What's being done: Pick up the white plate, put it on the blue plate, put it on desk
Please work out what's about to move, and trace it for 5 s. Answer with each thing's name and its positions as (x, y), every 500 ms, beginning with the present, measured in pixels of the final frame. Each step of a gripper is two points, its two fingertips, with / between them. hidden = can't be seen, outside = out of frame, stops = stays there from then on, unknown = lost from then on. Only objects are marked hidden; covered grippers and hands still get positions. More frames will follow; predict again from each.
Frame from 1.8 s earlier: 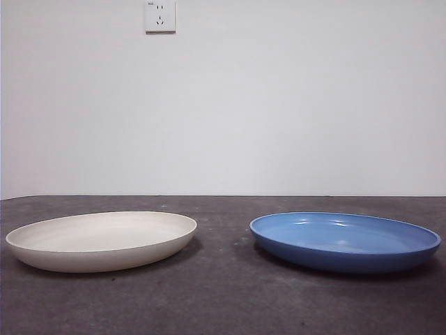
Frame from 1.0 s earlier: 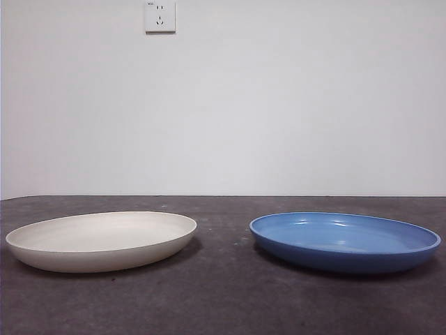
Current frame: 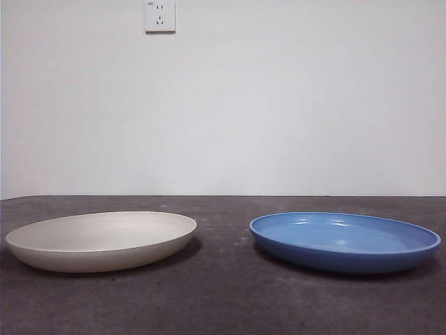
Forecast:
white plate: (102, 241) (102, 241) (102, 241) (102, 241) (102, 241) (102, 241) (105, 241) (114, 241) (119, 225) (180, 168) (247, 137)
left gripper: outside outside outside (2, 114)/(53, 87) (8, 184)/(72, 166) (14, 221)/(74, 210) (23, 236)/(64, 229) (39, 235)/(45, 234) (47, 207)/(52, 206) (106, 159)/(111, 157) (170, 134)/(175, 132)

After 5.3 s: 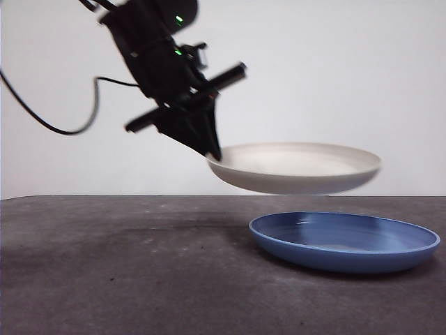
white plate: (294, 168) (322, 196) (343, 218) (343, 230) (341, 232) (341, 232) (341, 232) (341, 232) (341, 232) (343, 232) (347, 232)
left gripper: (215, 161)/(220, 160) (238, 186)/(243, 184) (253, 206)/(259, 205) (243, 211)/(277, 204) (198, 98)/(236, 82) (130, 16)/(169, 10) (111, 3)/(151, 0) (108, 5)/(147, 0) stops
right gripper: outside outside outside outside outside outside outside (416, 142)/(445, 157) (397, 215)/(445, 224) (408, 238)/(436, 244) (418, 238)/(426, 241)

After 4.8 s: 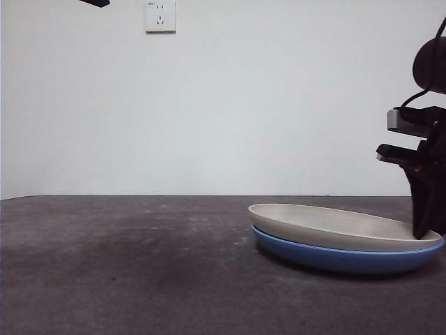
white plate: (345, 232) (349, 232) (346, 221) (336, 191) (308, 155) (250, 142) (211, 186) (204, 221) (203, 225) stops
blue plate: (348, 243) (352, 244) (350, 235) (339, 205) (310, 168) (253, 156) (214, 200) (206, 235) stops
right gripper: (417, 239)/(425, 241) (420, 236)/(427, 240) (415, 211)/(422, 215) (405, 182)/(411, 186) (378, 152)/(384, 157) (322, 147)/(328, 151) (282, 186)/(288, 190) (275, 220)/(280, 223) (261, 214)/(295, 230) (276, 133)/(311, 150) (340, 41)/(374, 53)

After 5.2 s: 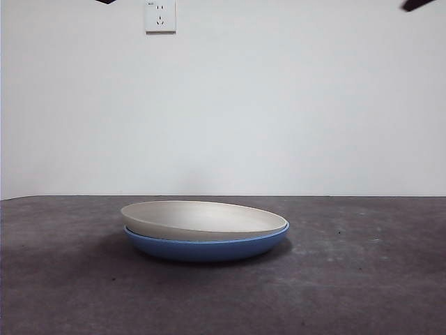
right gripper: (369, 0)/(403, 9) (404, 0)/(438, 1) outside outside outside outside outside outside outside outside outside

